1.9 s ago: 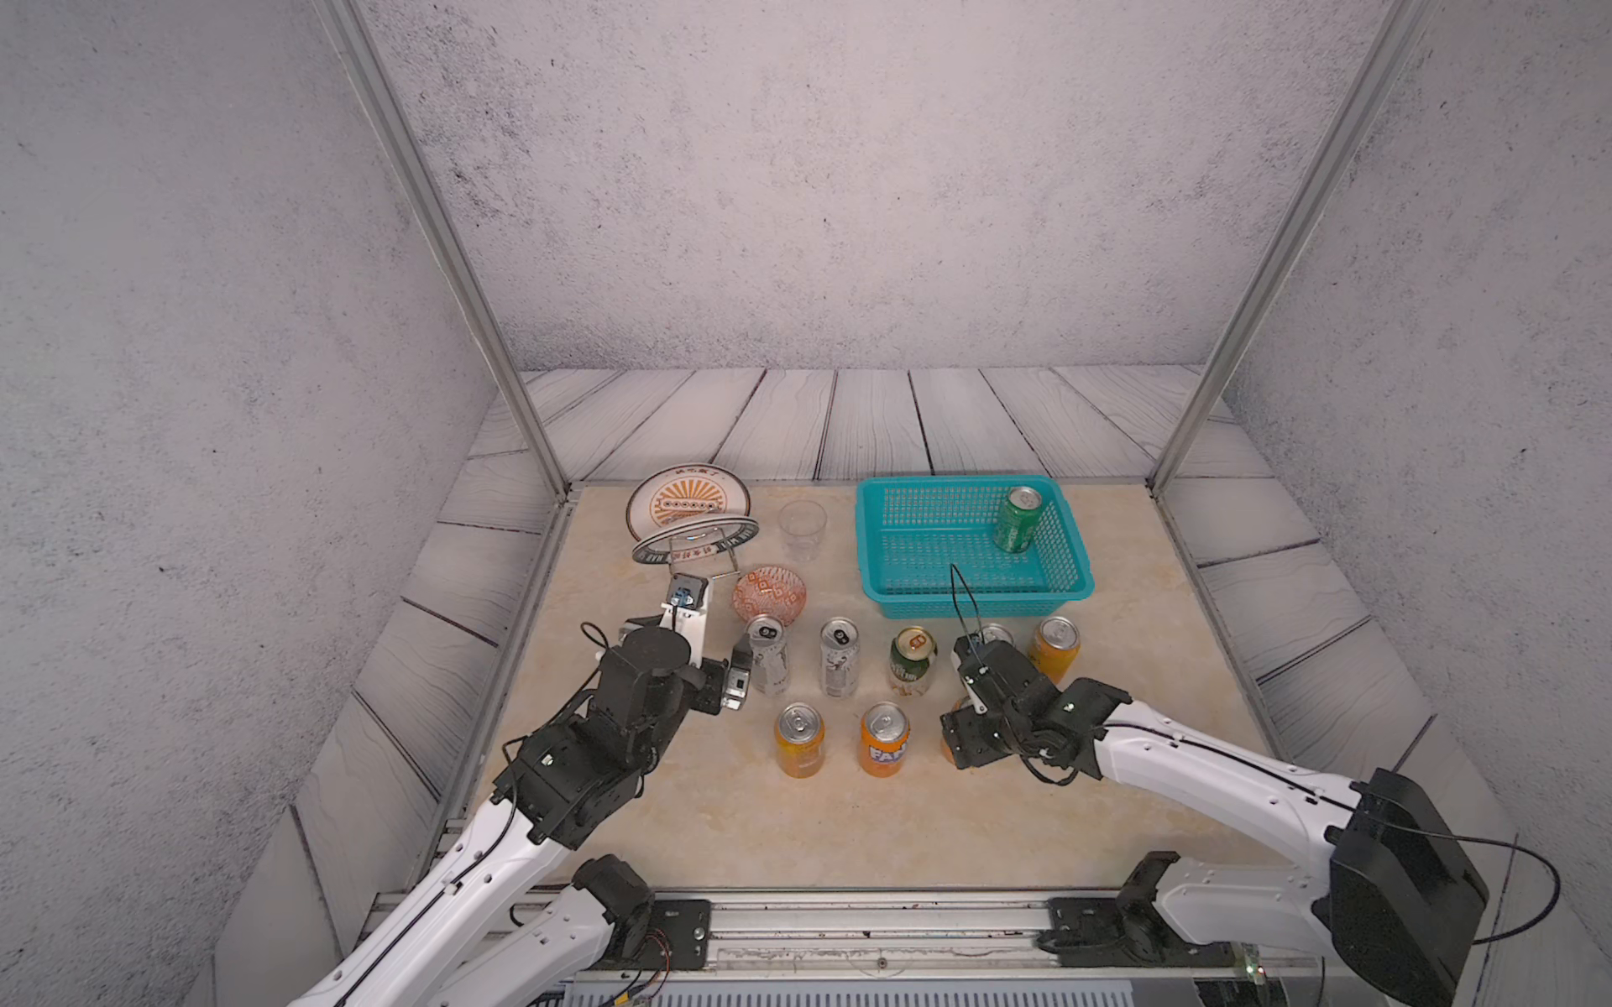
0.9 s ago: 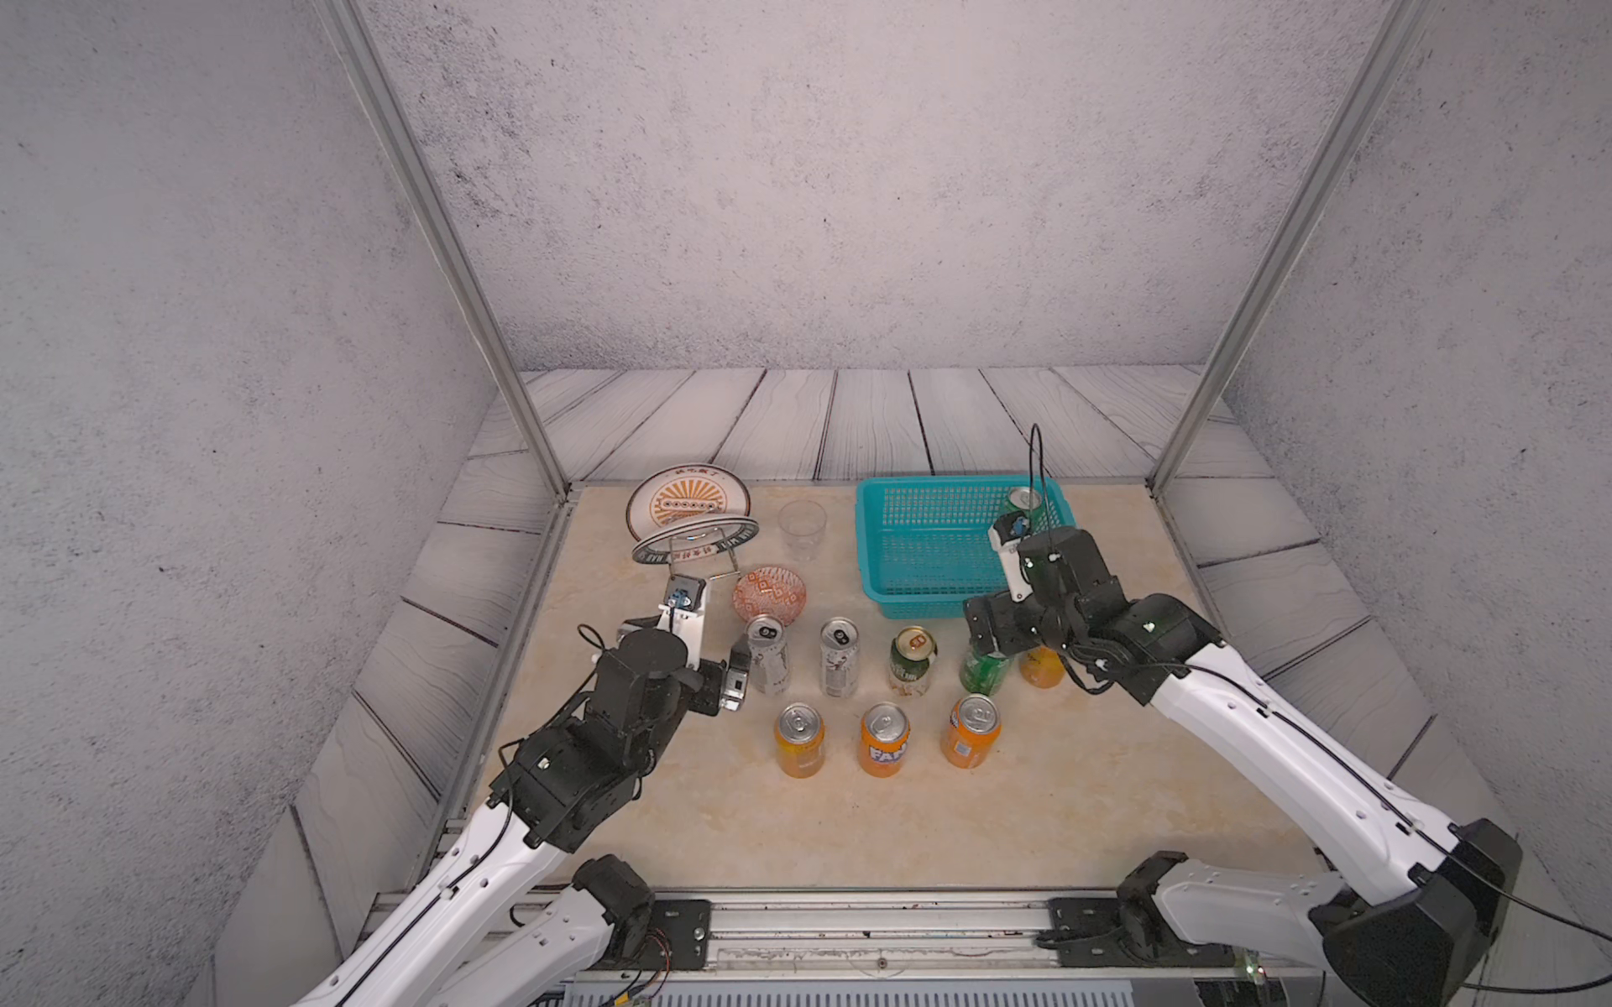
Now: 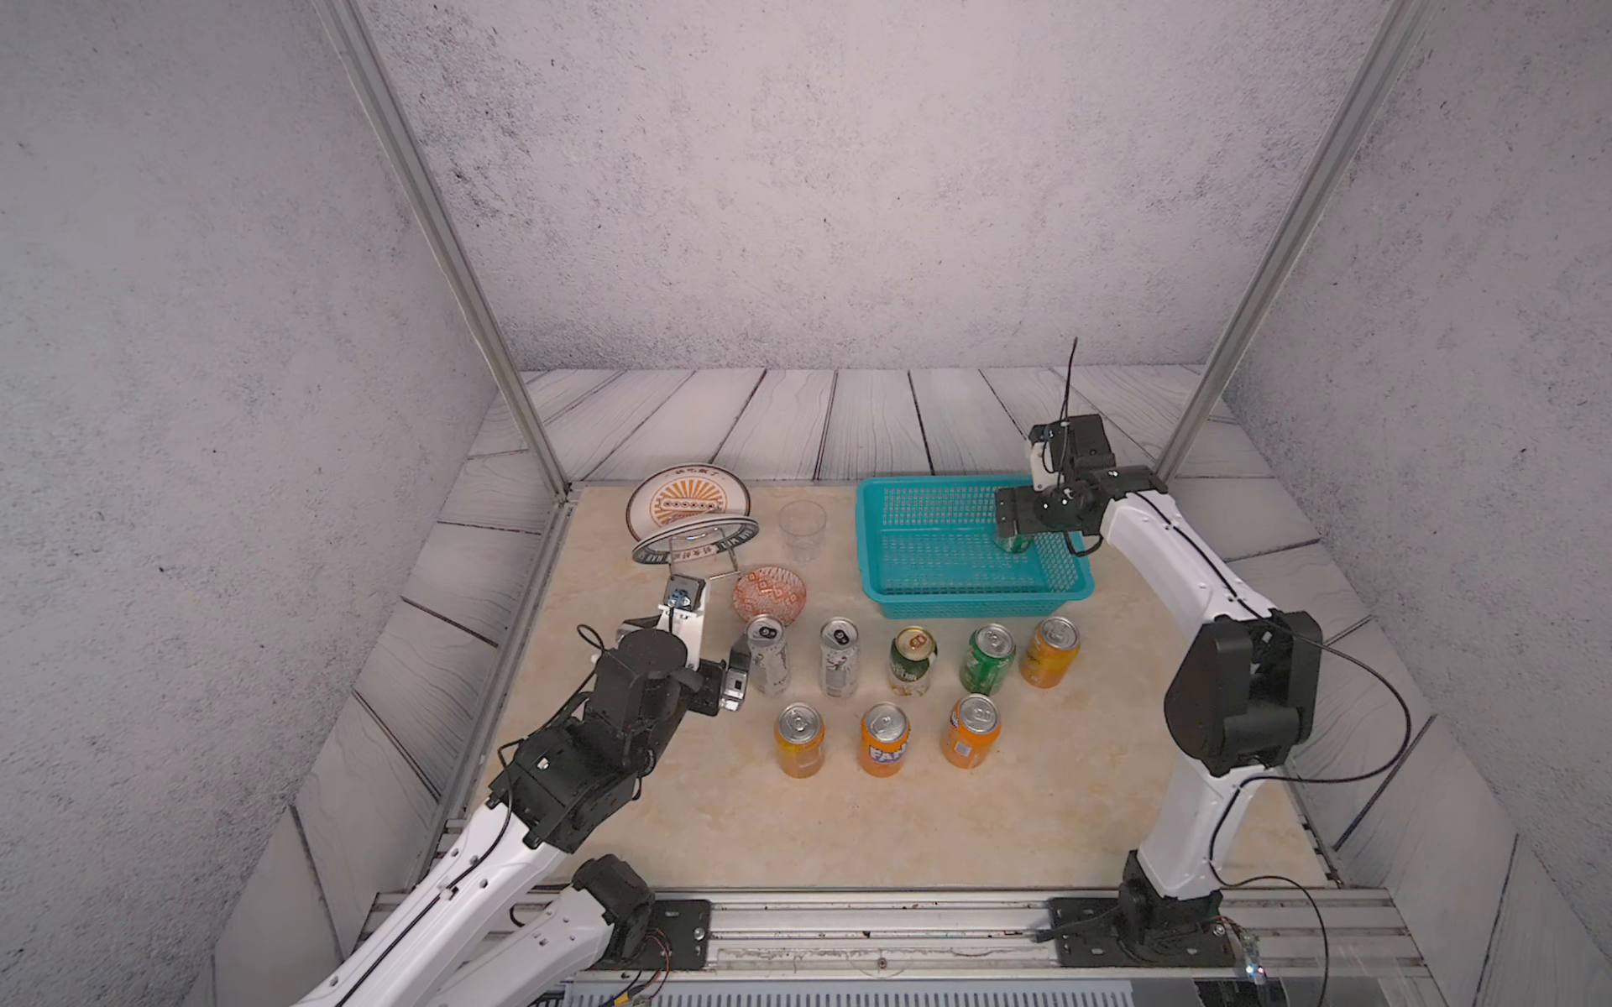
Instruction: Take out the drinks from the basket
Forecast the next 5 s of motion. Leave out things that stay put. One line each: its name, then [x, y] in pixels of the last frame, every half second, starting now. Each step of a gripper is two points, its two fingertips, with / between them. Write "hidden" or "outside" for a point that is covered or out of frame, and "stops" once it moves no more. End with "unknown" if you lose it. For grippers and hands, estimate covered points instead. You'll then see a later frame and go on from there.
green soda can: [1017, 519] [1017, 519] [1017, 519] [1017, 519] [1017, 519] [1035, 526] [1053, 533] [1065, 584] [1065, 649] [1053, 691] [1040, 733]
robot's right gripper: [996, 516]/[1057, 512] [992, 510]/[1049, 507] [993, 511]/[1047, 510] [995, 513]/[1040, 512] [998, 513]/[1036, 511] [1009, 526]/[1049, 525] [1034, 499]/[1079, 498] [1052, 564]/[1102, 564] [1069, 644]/[1121, 646] [1052, 694]/[1101, 700] [1026, 713]/[1073, 718]

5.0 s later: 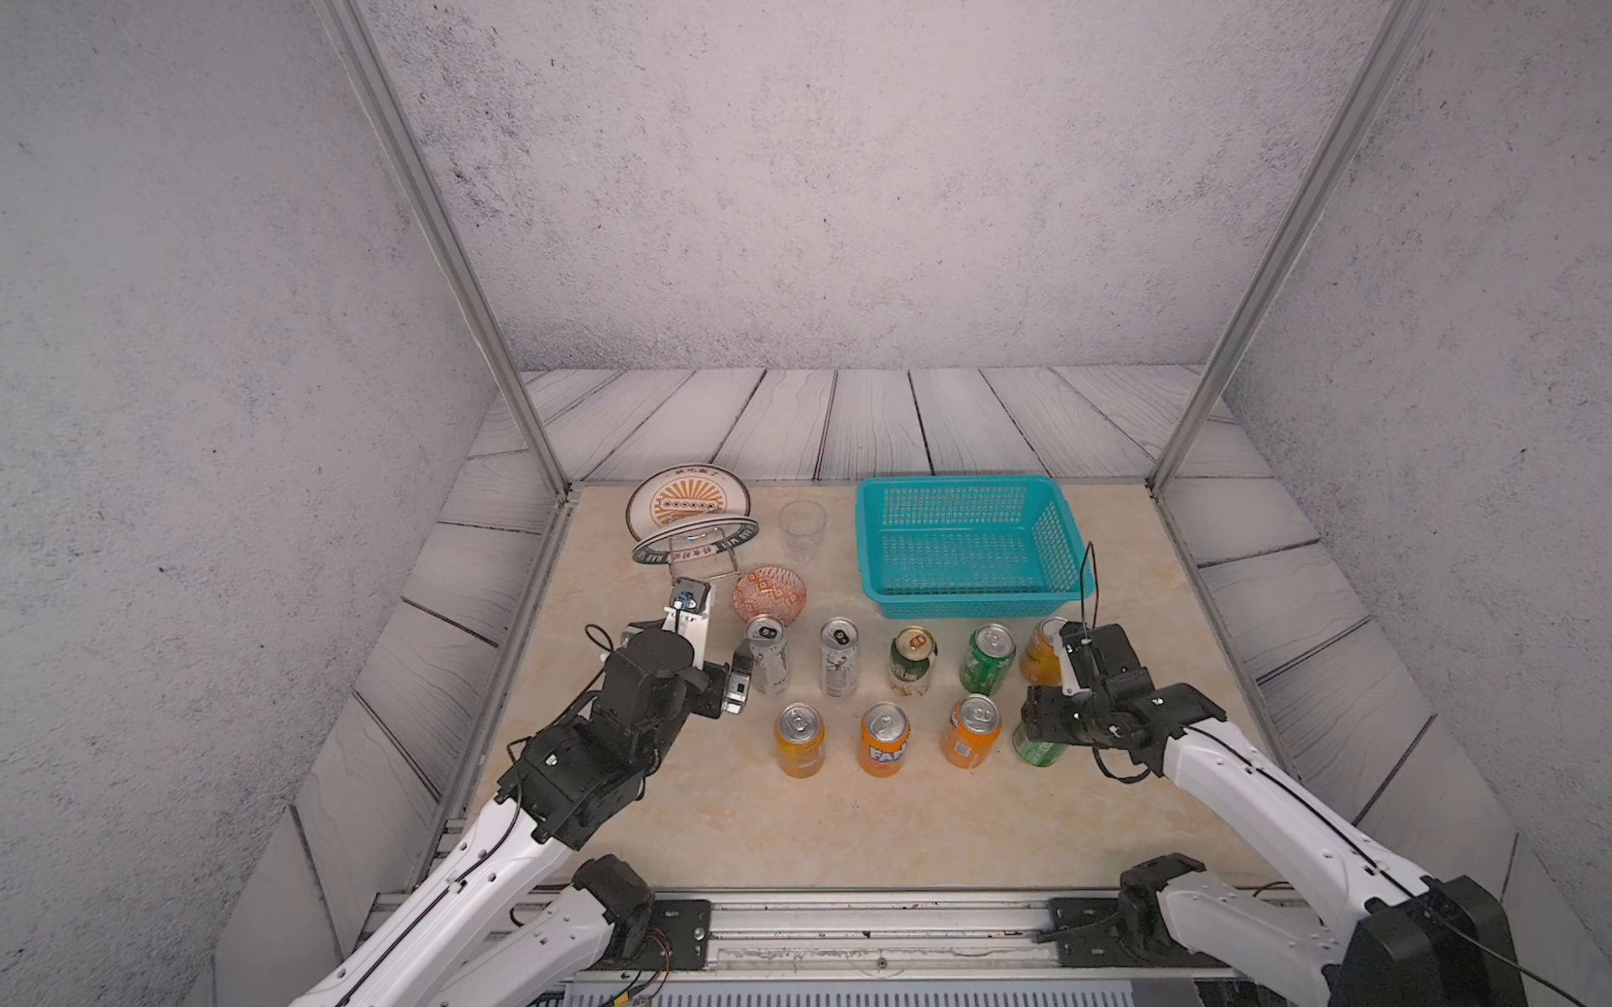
robot's left gripper: [672, 625]/[746, 644] [673, 625]/[746, 644] [672, 626]/[746, 645] [666, 626]/[741, 644] [663, 623]/[738, 639] [631, 606]/[713, 612] [548, 612]/[635, 592] [556, 643]/[633, 615] [561, 641]/[635, 613] [555, 647]/[626, 617] [547, 648]/[617, 616]
robot's right gripper: [1026, 713]/[1073, 718] [1019, 706]/[1067, 710] [1019, 705]/[1067, 708] [1015, 700]/[1076, 705] [1022, 672]/[1094, 678] [1064, 633]/[1145, 635] [1136, 605]/[1221, 626] [1108, 648]/[1182, 667] [1097, 626]/[1166, 642] [1078, 617]/[1144, 628] [1066, 620]/[1129, 629]

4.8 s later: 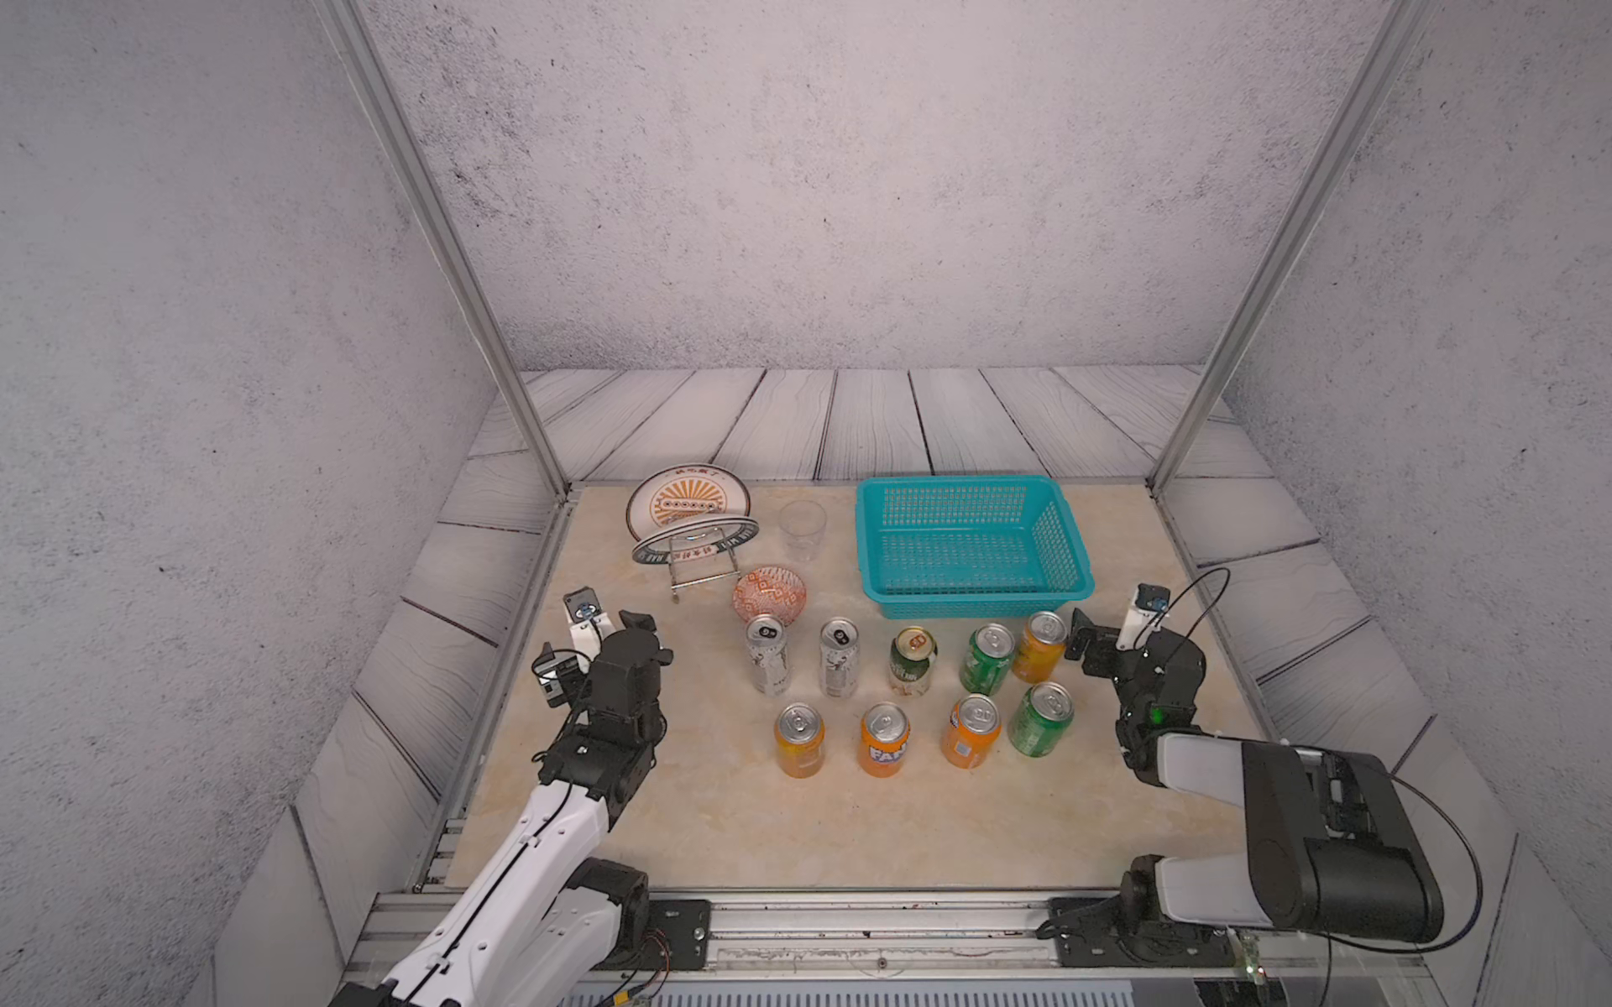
robot's left gripper: [551, 647]/[622, 616] [541, 658]/[608, 625] [560, 661]/[624, 635] [598, 636]/[660, 623] stops

